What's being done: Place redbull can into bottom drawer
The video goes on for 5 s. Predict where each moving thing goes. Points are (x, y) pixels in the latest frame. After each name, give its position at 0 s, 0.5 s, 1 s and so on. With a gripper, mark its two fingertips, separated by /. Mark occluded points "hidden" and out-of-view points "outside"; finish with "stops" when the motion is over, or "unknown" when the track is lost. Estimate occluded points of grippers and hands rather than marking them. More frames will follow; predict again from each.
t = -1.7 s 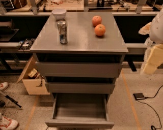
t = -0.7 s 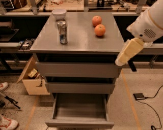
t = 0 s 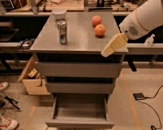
silver and blue Red Bull can: (63, 32) (63, 32) (63, 32) (63, 32) (63, 32) (63, 32) (63, 32) (63, 32) (63, 32) (63, 32) (68, 32)
robot gripper with yellow fingers: (104, 55)/(104, 51) (94, 54)/(94, 50) (84, 51)/(85, 47) (75, 47)/(77, 43) (65, 43)/(68, 39) (62, 42)/(65, 37) (58, 41)/(62, 35) (55, 41)/(59, 33) (54, 39)/(58, 31) (55, 36)/(59, 31) (62, 35)/(65, 31)

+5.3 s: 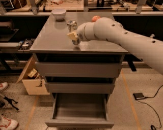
silver and blue Red Bull can: (74, 32) (77, 33) (80, 34) (80, 36) (80, 43) (80, 60) (80, 77) (80, 78) (81, 80) (81, 87) (82, 95)
robot gripper with yellow fingers: (68, 35)/(71, 31) (71, 37)/(74, 32) (75, 38)/(77, 34) (75, 41)/(77, 36) (76, 49)/(78, 44) (77, 66)/(78, 61) (78, 83)/(79, 77) (78, 84)/(80, 79) (79, 86)/(80, 80) (79, 93)/(81, 88) (80, 100)/(81, 95)

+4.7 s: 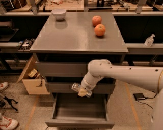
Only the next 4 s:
silver and blue Red Bull can: (82, 90) (82, 97) (82, 100) (81, 102) (81, 104) (81, 106) (82, 108) (81, 108) (81, 109)
robot gripper with yellow fingers: (80, 95)/(81, 90) (80, 102)/(81, 98) (80, 105)/(81, 100) (79, 106)/(81, 102) (79, 108)/(81, 104) (80, 110)/(81, 106) (80, 112)/(82, 108) (80, 113)/(82, 107) (79, 114)/(82, 106)

